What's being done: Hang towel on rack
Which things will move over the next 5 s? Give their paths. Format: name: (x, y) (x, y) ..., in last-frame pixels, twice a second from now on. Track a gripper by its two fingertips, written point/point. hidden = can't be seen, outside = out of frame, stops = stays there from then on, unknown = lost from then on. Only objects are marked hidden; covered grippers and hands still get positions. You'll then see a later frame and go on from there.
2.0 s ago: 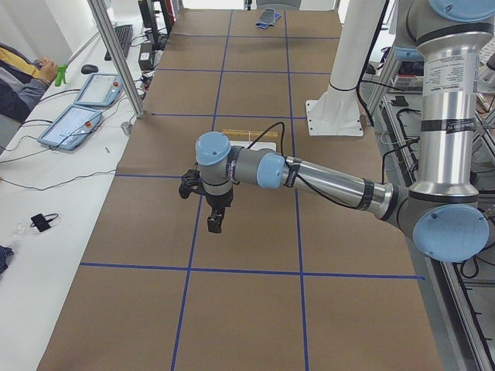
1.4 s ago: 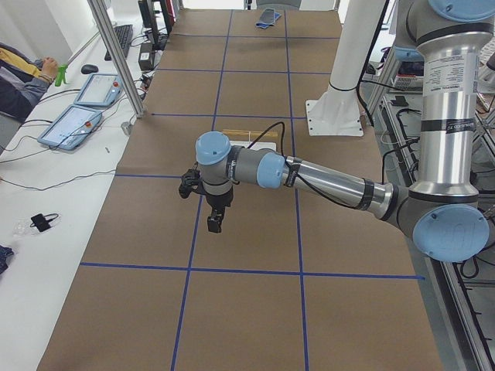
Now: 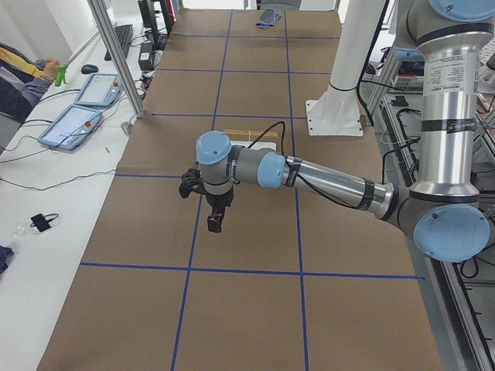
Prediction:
robot's right gripper: (258, 10)/(258, 6) (256, 15)/(257, 9) (256, 19)/(257, 13) (259, 23)/(260, 17) (261, 26)/(261, 21) (261, 28)/(261, 23) (261, 28)/(262, 24) (262, 27)/(262, 25) (261, 26)/(261, 26) (255, 27)/(255, 24) (257, 26)/(255, 20)

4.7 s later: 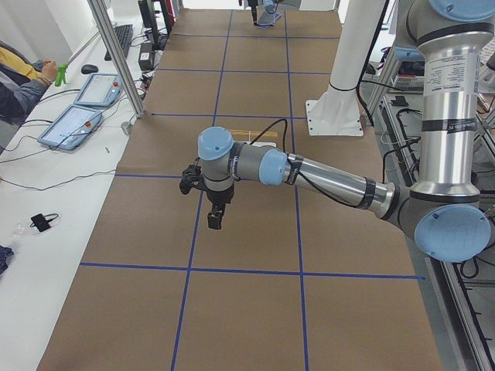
grey and blue towel: (268, 19) (268, 19) (268, 19) (267, 19) (265, 19) (257, 19) (241, 19) (237, 29) (239, 42) (242, 51) (247, 58)
robot's left gripper: (218, 227)/(227, 204) (218, 226)/(227, 203) (218, 226)/(227, 203) (218, 226)/(227, 203) (217, 225)/(227, 202) (217, 220)/(226, 197) (205, 191)/(209, 167) (182, 158)/(185, 134) (182, 133)/(181, 107) (181, 131)/(183, 105) (200, 114)/(188, 90)
robot's right gripper: (255, 26)/(254, 21) (258, 26)/(255, 21) (258, 27)/(254, 23) (257, 27)/(255, 24) (256, 25)/(256, 25) (247, 14)/(247, 14) (236, 2)/(236, 2) (228, 11)/(228, 11) (231, 21)/(232, 21) (237, 26)/(237, 26) (241, 35)/(241, 35)

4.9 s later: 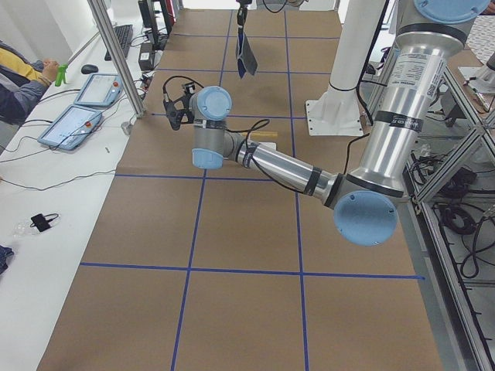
grey and blue towel: (246, 56) (249, 63) (252, 69) (255, 73) hidden hidden hidden hidden hidden hidden hidden
robot's left gripper: (194, 121)/(186, 96) (216, 94)/(199, 75) (229, 75)/(209, 63) (233, 73)/(214, 58) (240, 72)/(221, 61) (247, 71)/(229, 59) (253, 75)/(235, 64) (255, 76)/(239, 67) (252, 74)/(246, 71) (248, 73)/(248, 73) (248, 79)/(248, 79)
robot's right gripper: (240, 33)/(240, 33) (244, 39)/(244, 39) (247, 44)/(247, 44) (251, 47)/(251, 47) (250, 53)/(250, 53) (248, 55)/(248, 55) (248, 55)/(248, 55) (248, 55)/(248, 55) (248, 55)/(248, 55) (247, 56)/(248, 55) (253, 48)/(254, 46)

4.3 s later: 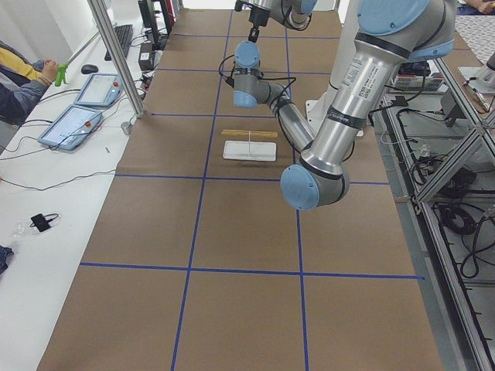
robot's left gripper: (249, 73)/(249, 73) (248, 75)/(247, 74) (251, 88)/(250, 88) (257, 106)/(257, 105) (246, 115)/(246, 115) (239, 135)/(239, 134) (238, 142)/(238, 141) (238, 144)/(238, 142) (235, 152)/(236, 134) (202, 172)/(204, 149) (165, 210)/(173, 186)
robot's right gripper: (248, 56)/(248, 56) (249, 53)/(250, 51) (257, 42)/(257, 39) (255, 39)/(254, 34) (251, 34)/(249, 27) (248, 30)/(246, 23) (248, 27)/(247, 19) (248, 22)/(247, 14) (247, 16)/(246, 9) (248, 13)/(247, 6) (247, 12)/(245, 4)

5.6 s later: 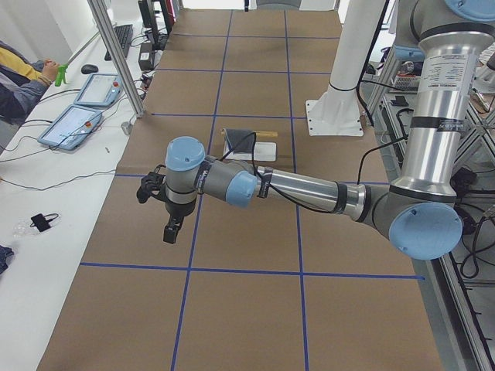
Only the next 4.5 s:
robot's left gripper: (171, 239)/(182, 215) (189, 235)/(198, 209) (191, 233)/(200, 208) (185, 250)/(195, 224) (185, 250)/(193, 224) (182, 243)/(190, 218) (181, 242)/(190, 216) (181, 241)/(190, 216) (180, 240)/(189, 215) (180, 237)/(190, 213)
robot's right gripper: (246, 12)/(245, 4) (247, 13)/(246, 6) (248, 15)/(248, 8) (249, 17)/(249, 11) (248, 18)/(247, 11) (249, 18)/(249, 12) stops

